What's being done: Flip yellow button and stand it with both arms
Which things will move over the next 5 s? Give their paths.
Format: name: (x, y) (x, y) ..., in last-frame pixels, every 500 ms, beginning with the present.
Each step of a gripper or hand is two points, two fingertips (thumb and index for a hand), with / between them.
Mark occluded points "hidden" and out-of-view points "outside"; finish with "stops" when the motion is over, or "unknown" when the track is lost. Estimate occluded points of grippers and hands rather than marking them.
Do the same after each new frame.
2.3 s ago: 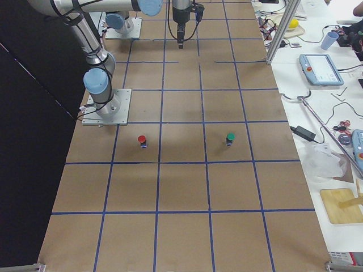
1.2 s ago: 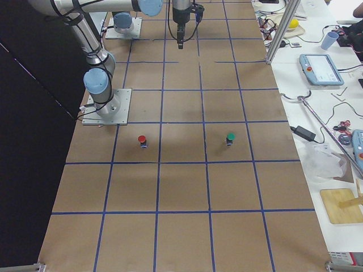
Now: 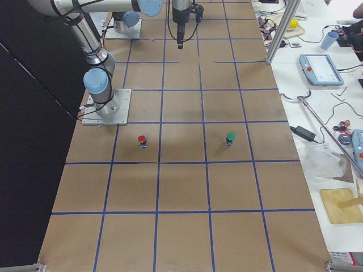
robot's left gripper: outside outside outside outside/(179, 0) (185, 4)/(175, 4) (186, 5)/(176, 5) (186, 6)/(177, 6) (183, 7)/(180, 7) (188, 5)/(185, 5) (192, 4)/(188, 4) outside
robot's right gripper: (182, 38)/(181, 49) (182, 39)/(180, 49) (182, 39)/(180, 49) (182, 39)/(180, 50) (182, 39)/(180, 50) (182, 39)/(181, 50) (182, 39)/(181, 50) (182, 39)/(181, 50) (182, 39)/(180, 50) (184, 36)/(181, 48) (194, 22)/(183, 35)

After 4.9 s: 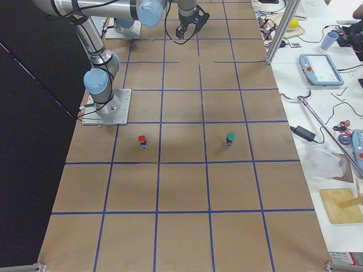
robot's left gripper: (191, 0)/outside outside outside outside outside outside outside outside outside outside outside
robot's right gripper: (192, 24)/(183, 38) (199, 9)/(184, 19) outside/(183, 4) outside outside outside outside outside outside outside outside

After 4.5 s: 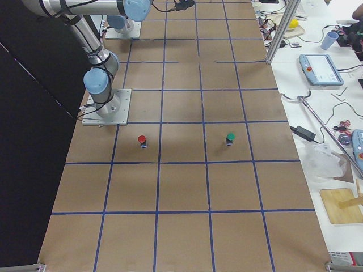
yellow push button: hidden hidden (186, 24) (183, 61) (179, 99) (183, 112) (186, 123) (189, 129) (190, 134) (189, 136) (188, 137)
person's hand: outside outside outside outside (319, 10)/(310, 5) (321, 13)/(312, 8) (325, 15)/(316, 11) (331, 16)/(326, 12) (335, 16)/(331, 12) outside outside
robot's left gripper: outside outside outside (196, 1)/outside outside outside outside outside outside stops
robot's right gripper: outside outside (191, 20)/(185, 26) (183, 65)/(180, 71) (179, 98)/(178, 104) (182, 107)/(183, 112) (187, 120)/(189, 126) (190, 128)/(191, 134) (189, 132)/(190, 138) (188, 135)/(189, 141) (187, 136)/(189, 142)

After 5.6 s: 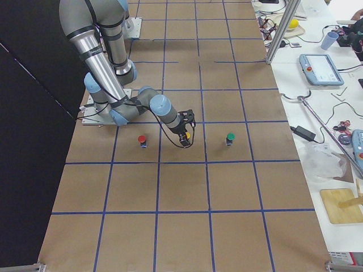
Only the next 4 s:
robot's right gripper: (186, 133)/(188, 144) (184, 132)/(186, 146) (184, 118)/(184, 134) (190, 89)/(188, 105) (190, 53)/(186, 66) (180, 40)/(177, 51) (179, 39)/(176, 50) stops

